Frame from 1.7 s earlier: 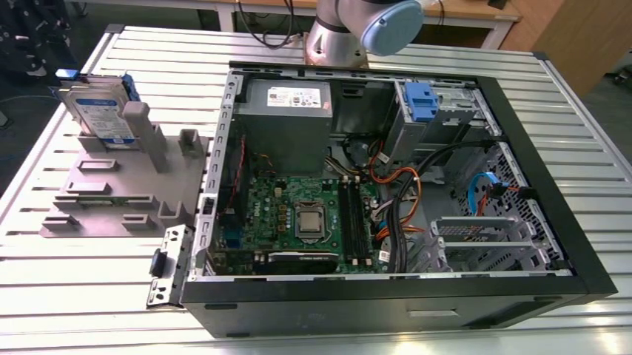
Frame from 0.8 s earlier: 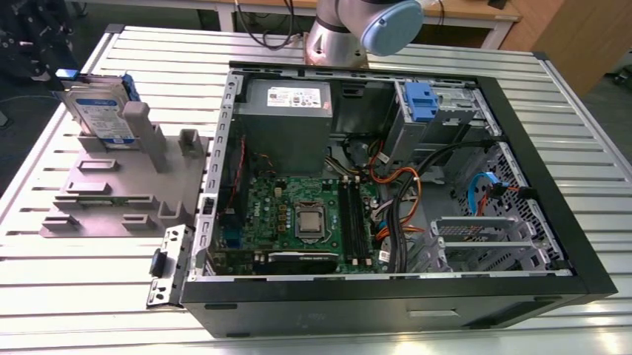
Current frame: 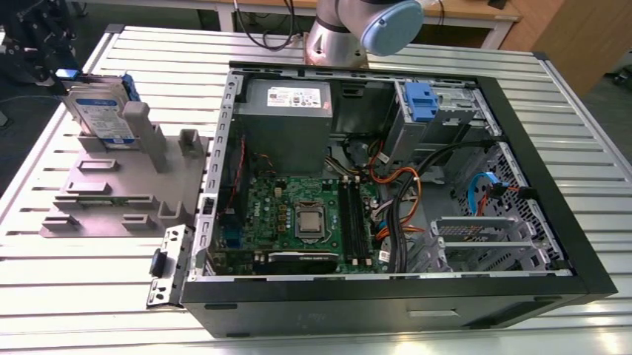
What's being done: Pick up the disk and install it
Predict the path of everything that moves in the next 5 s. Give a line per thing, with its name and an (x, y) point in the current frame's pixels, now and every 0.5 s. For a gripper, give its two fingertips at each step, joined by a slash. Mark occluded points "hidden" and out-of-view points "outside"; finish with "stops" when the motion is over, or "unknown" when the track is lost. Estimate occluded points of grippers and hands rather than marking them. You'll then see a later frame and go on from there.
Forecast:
gripper: (76, 74)/(62, 94) (77, 75)/(63, 95) (77, 75)/(64, 95) (78, 76)/(64, 96) (80, 78)/(66, 98) (81, 80)/(68, 100) (81, 84)/(71, 100) (82, 84)/(71, 101) stops

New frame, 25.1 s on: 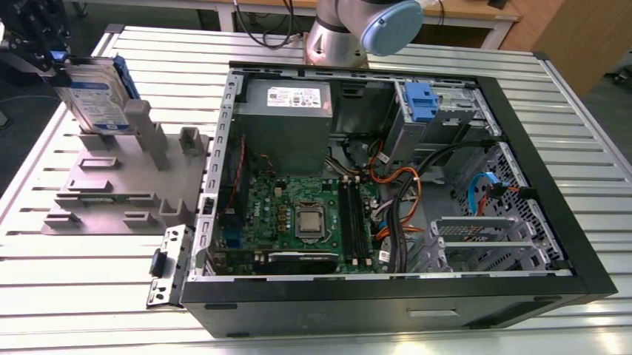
hard disk in blue caddy: (97, 95) (97, 94) (96, 93) (96, 92) (94, 90) (93, 89) (91, 83) (88, 77) stops
gripper: (71, 72)/(64, 84) (71, 72)/(64, 84) (70, 70)/(63, 82) (70, 69)/(62, 81) (69, 69)/(62, 81) (67, 65)/(59, 77) (62, 56)/(53, 68) (59, 52)/(51, 64) (59, 52)/(50, 64) (58, 51)/(50, 63) (56, 47)/(47, 59)

